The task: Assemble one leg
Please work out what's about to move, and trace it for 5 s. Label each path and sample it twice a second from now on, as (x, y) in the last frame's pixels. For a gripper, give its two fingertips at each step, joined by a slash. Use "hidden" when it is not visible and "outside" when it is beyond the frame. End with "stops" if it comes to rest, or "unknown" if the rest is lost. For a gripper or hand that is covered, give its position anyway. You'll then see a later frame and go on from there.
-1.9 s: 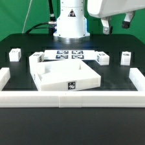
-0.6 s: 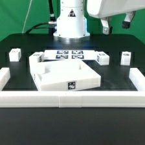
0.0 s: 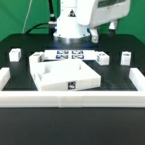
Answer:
white square tabletop: (64, 75) (64, 75) (64, 75) (64, 75) (64, 75) (64, 75) (64, 75) (63, 75) (69, 76) (83, 79) (92, 81)
robot gripper: (97, 43)/(111, 36) (84, 50)/(93, 43) (81, 54)/(85, 46) (71, 55)/(70, 47) (68, 59)/(64, 51) (66, 63)/(60, 55) (64, 66)/(59, 60) (62, 66)/(61, 63) (70, 66)/(69, 64) (85, 68)/(84, 66) (95, 70)/(94, 68)

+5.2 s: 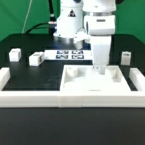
white square tabletop: (94, 82) (106, 82) stops
robot gripper: (97, 71)/(96, 68) (108, 71)/(107, 69) (109, 73)/(106, 68) (109, 75)/(105, 66) (111, 61)/(108, 53) (109, 57)/(109, 49) (104, 54)/(121, 48) (106, 53)/(133, 50) (110, 53)/(136, 52) (111, 53)/(138, 53) (112, 53)/(137, 54)

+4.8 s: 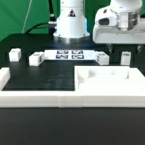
white table leg with tags: (126, 58) (126, 58) (126, 58) (126, 58) (125, 58) (125, 54) (125, 50) (125, 47) (125, 44) (125, 42) (120, 41)
robot gripper: (111, 53)/(138, 53) (112, 53)/(137, 54) (113, 54)/(136, 56) (113, 55)/(136, 57) (118, 56)/(132, 58) (120, 52)/(131, 53) (120, 48)/(131, 48) (120, 45)/(131, 45) (119, 42)/(131, 42) (119, 40)/(131, 38) (114, 38)/(127, 36)

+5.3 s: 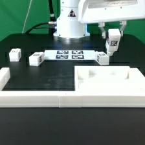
white table leg with tags: (113, 42) (117, 43) (131, 52) (133, 55) (134, 59) (135, 66) (136, 72) (136, 72) stops
robot gripper: (107, 38)/(120, 37) (111, 39)/(124, 37) (125, 48)/(140, 47) (126, 51)/(141, 49) (126, 54)/(142, 52) (127, 61)/(144, 59) (128, 67)/(144, 64) (127, 68)/(144, 66) (122, 69)/(144, 66) (120, 66)/(144, 62) (120, 63)/(144, 59)

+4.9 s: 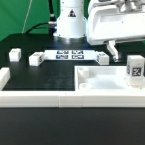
robot gripper: (121, 61)/(144, 58) (119, 66)/(144, 62) (121, 66)/(143, 62) (127, 66)/(141, 64) (125, 65)/(141, 65) (125, 64)/(140, 67) (126, 62)/(139, 69) (122, 62)/(144, 70) (122, 65)/(144, 67) (118, 67)/(144, 64) (120, 67)/(144, 66)

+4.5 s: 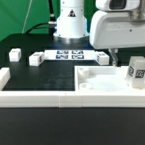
robot gripper: (118, 67)/(144, 64) (120, 67)/(144, 66) (123, 67)/(143, 67) (126, 66)/(141, 69) (128, 65)/(140, 71) (126, 64)/(141, 71) (121, 63)/(144, 69) (119, 64)/(144, 66) (121, 66)/(144, 66) (125, 66)/(144, 67) (128, 65)/(143, 68)

